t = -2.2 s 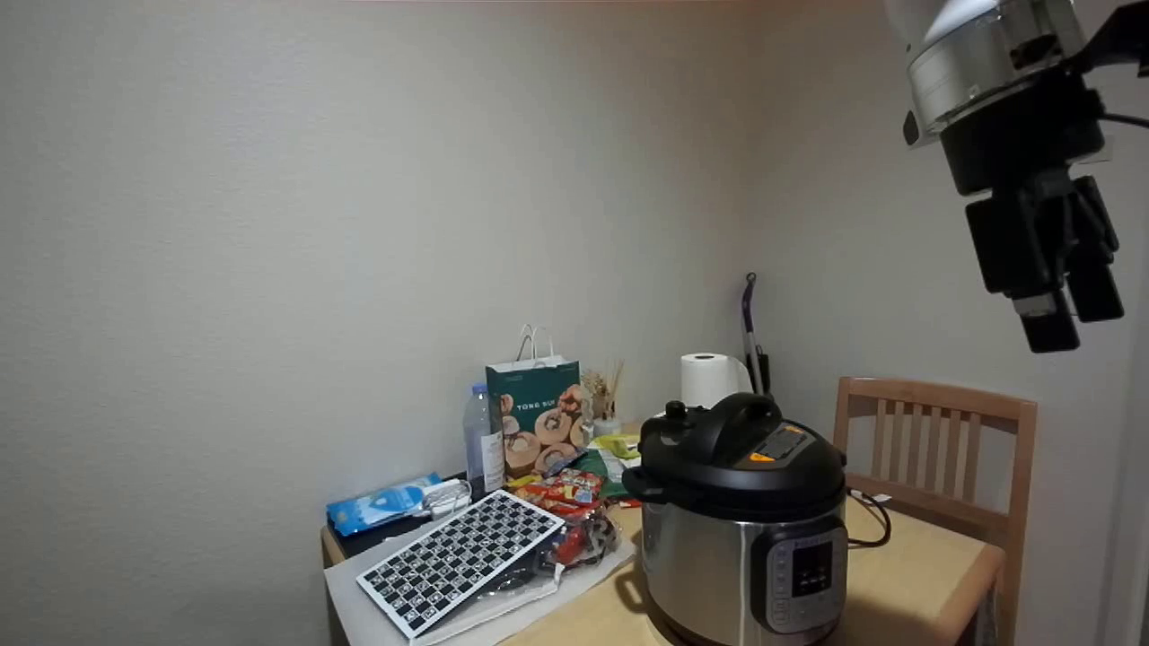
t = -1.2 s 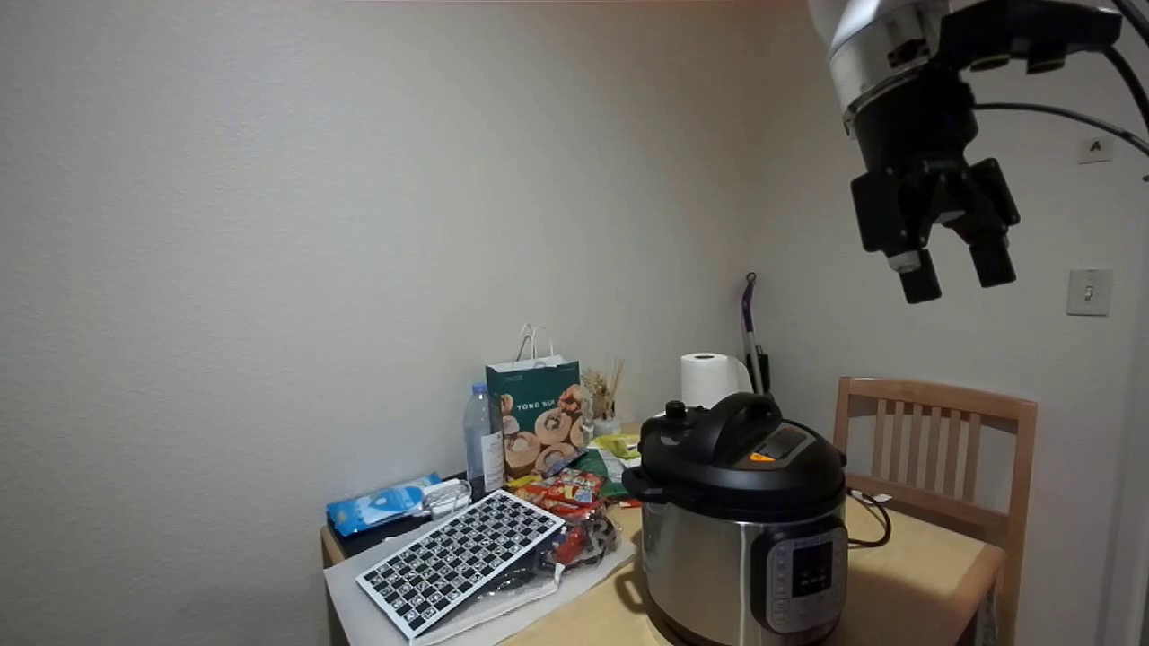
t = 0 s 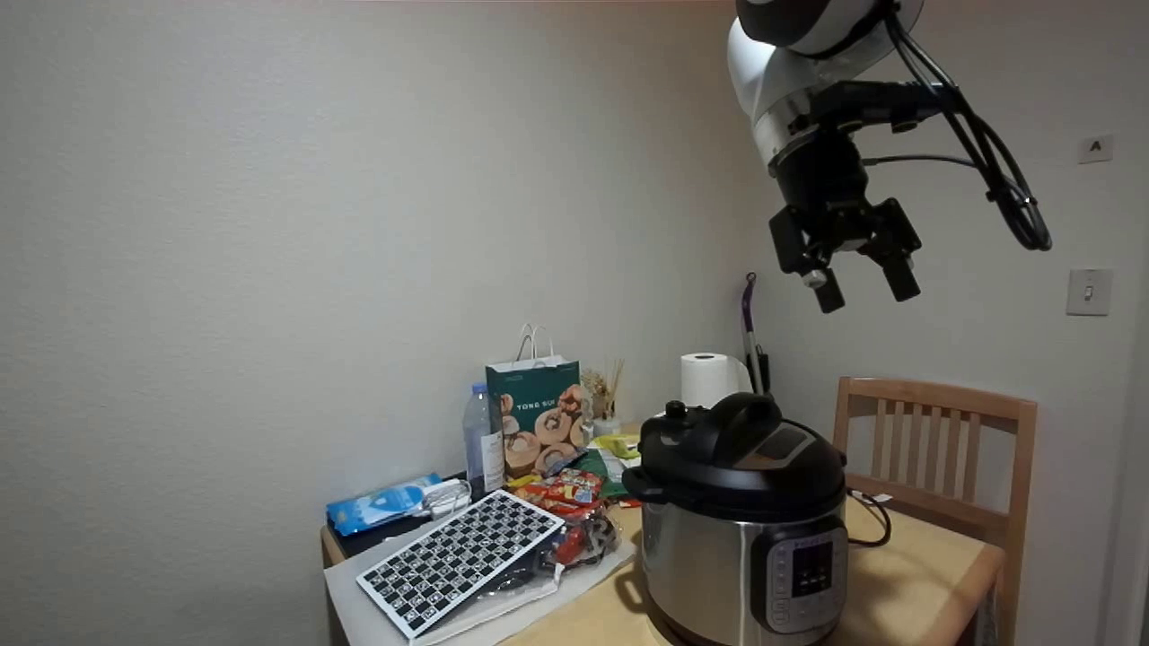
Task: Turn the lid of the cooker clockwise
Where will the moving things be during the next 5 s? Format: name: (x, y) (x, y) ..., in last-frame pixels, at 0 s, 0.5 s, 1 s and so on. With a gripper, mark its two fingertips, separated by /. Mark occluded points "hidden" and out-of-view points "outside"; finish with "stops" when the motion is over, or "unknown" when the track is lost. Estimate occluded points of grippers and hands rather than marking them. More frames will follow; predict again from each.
stainless steel pressure cooker: (741, 542) (741, 542) (741, 542) (741, 542) (741, 542) (741, 542) (741, 542) (741, 542) (741, 542) (731, 542) (718, 542)
gripper: (908, 297)/(839, 310) (858, 324)/(768, 338) (824, 348)/(734, 361) (793, 386)/(707, 390) (756, 391)/(681, 386) (725, 410)/(664, 398) (731, 421)/(673, 406) (728, 440)/(680, 427) (722, 445)/(694, 438) (715, 441)/(690, 435) (673, 434)/(659, 429)

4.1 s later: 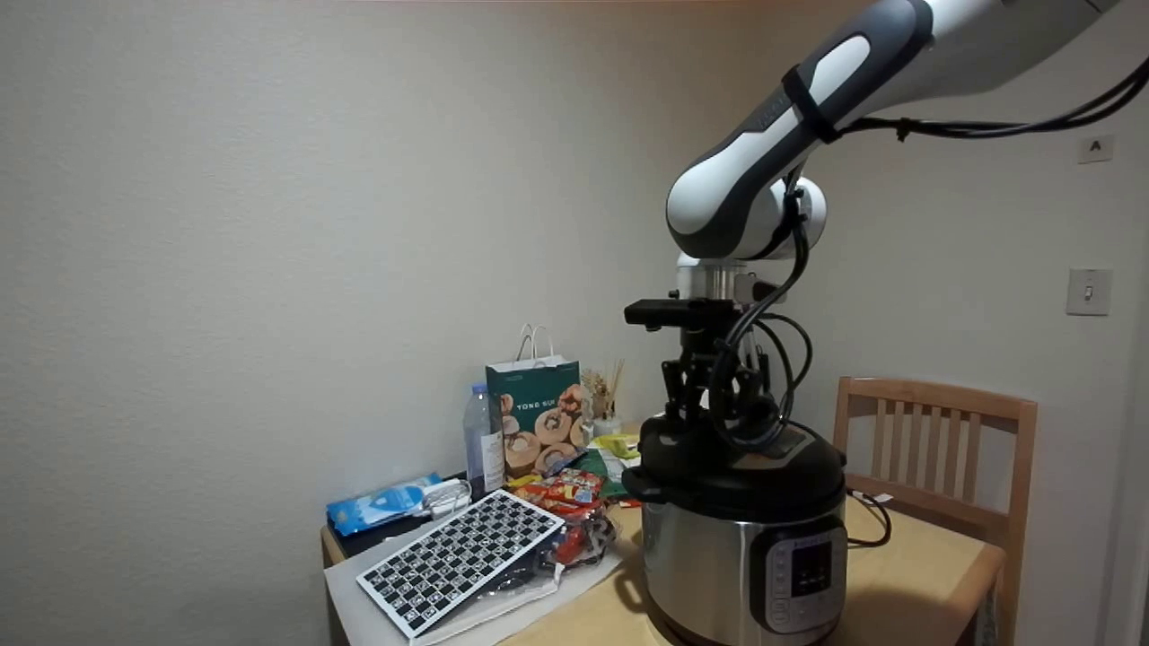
black cooker lid: (738, 452) (726, 451) (714, 451) stops
stainless steel pressure cooker: (741, 542) (729, 542) (716, 542) stops
gripper: (722, 445)/(694, 438) (711, 440)/(687, 434) (670, 433)/(656, 428) (670, 430)/(647, 423) (645, 416)/(629, 411) (705, 434)/(704, 433) (740, 422)/(729, 418) (762, 408)/(733, 396) (769, 409)/(731, 394) (739, 398)/(704, 384) (720, 413)/(686, 399)

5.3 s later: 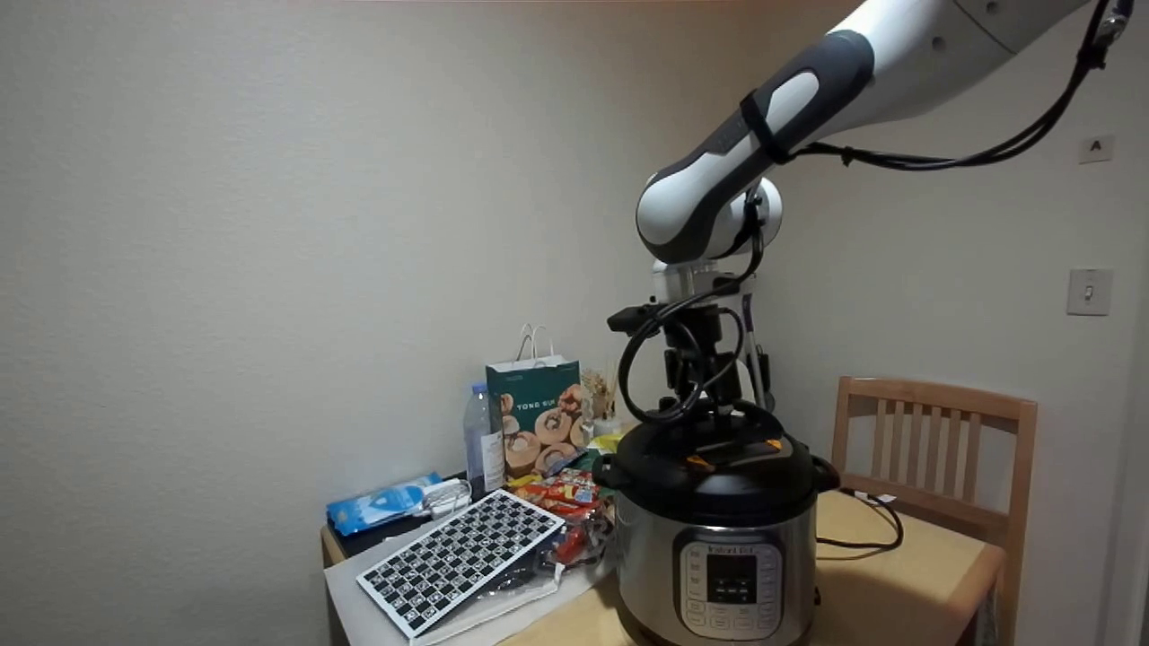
black cooker lid: (715, 456) (713, 456) (694, 453) (671, 447) (668, 445) (676, 450) (682, 454) (680, 452) stops
stainless steel pressure cooker: (716, 545) (715, 545) (696, 542) (675, 537) stops
gripper: (724, 431)/(692, 418) (710, 433)/(697, 427) (690, 427)/(683, 425) (660, 420)/(662, 420) (657, 419)/(659, 419) (675, 424)/(669, 422) (683, 428)/(670, 423) (680, 426)/(668, 423) (667, 429)/(661, 427) stops

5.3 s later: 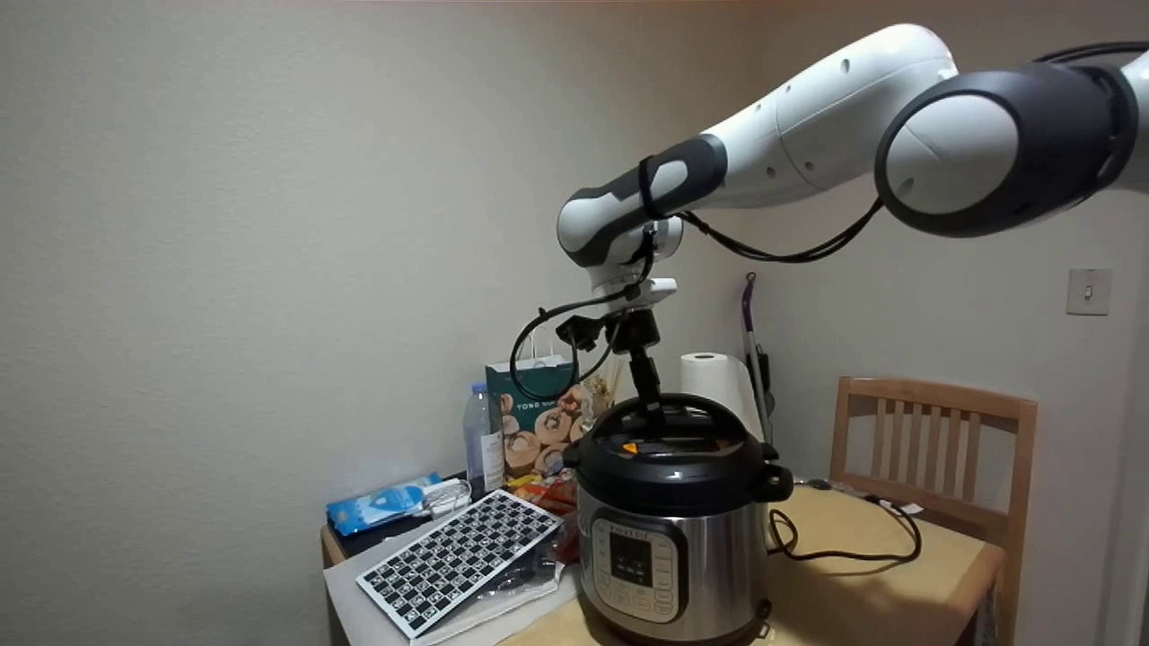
gripper: (662, 430)/(664, 428) (657, 428)/(660, 427) (655, 427)/(659, 425) (671, 377)/(677, 377) (674, 324)/(684, 326) (669, 290)/(690, 289) (674, 292)/(695, 291) (724, 286)/(754, 286) (732, 285)/(773, 301) (740, 297)/(780, 310) (777, 362)/(806, 362)

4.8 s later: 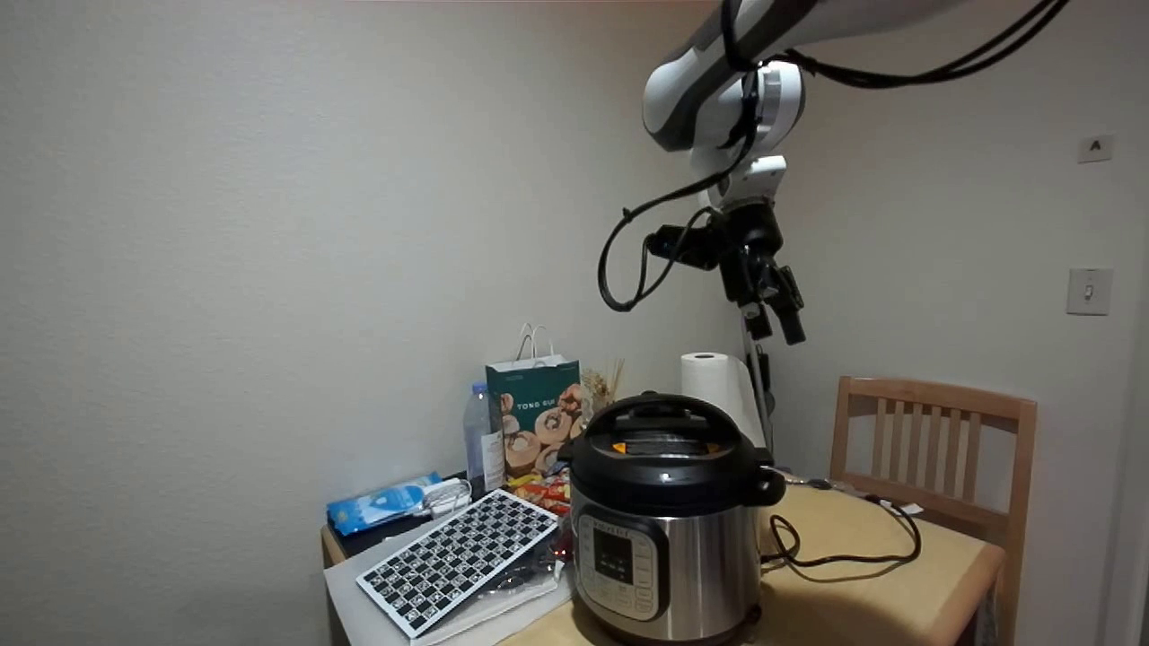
gripper: (767, 338)/(799, 341) (785, 383)/(811, 383) (786, 392)/(807, 391) (791, 416)/(803, 410) (785, 424)/(799, 418) (785, 444)/(793, 433) (786, 438)/(780, 423) (780, 439)/(771, 425) (772, 452)/(766, 440) (770, 460)/(767, 452) (778, 450)/(776, 448)

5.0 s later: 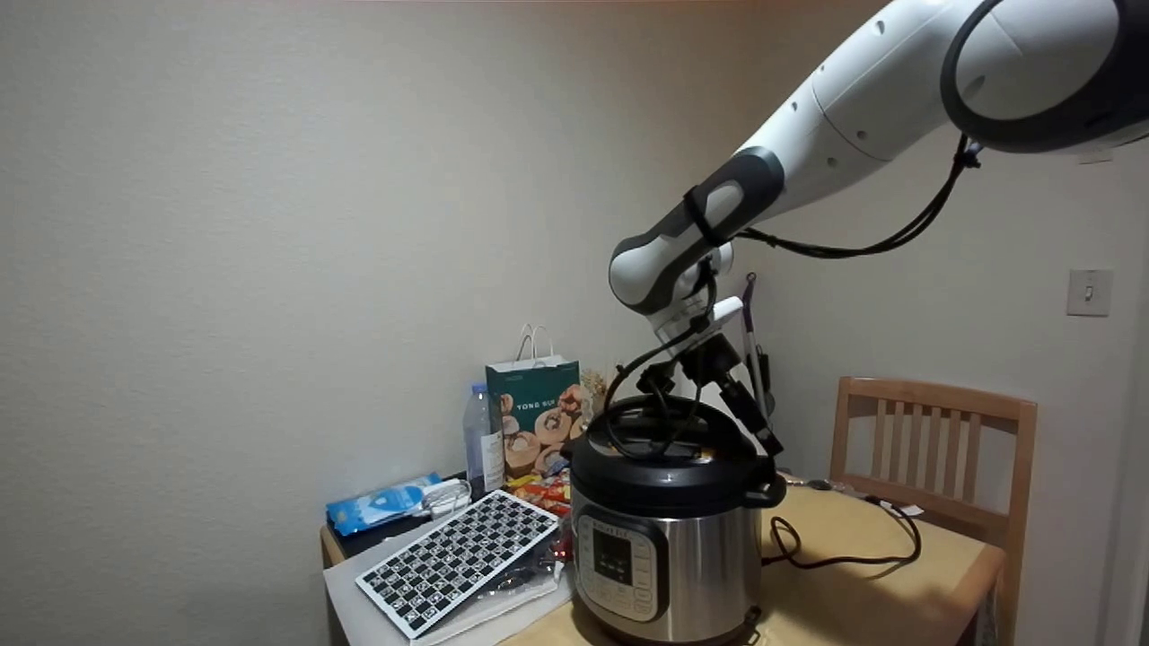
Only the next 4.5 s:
gripper: (778, 450)/(776, 448) (760, 419)/(760, 419) (763, 417)/(760, 411) (769, 403)/(776, 398) (772, 401)/(780, 398) (733, 429)/(754, 424) (747, 465)/(782, 459) (748, 465)/(783, 459) (763, 445)/(799, 438) (761, 453)/(793, 444)

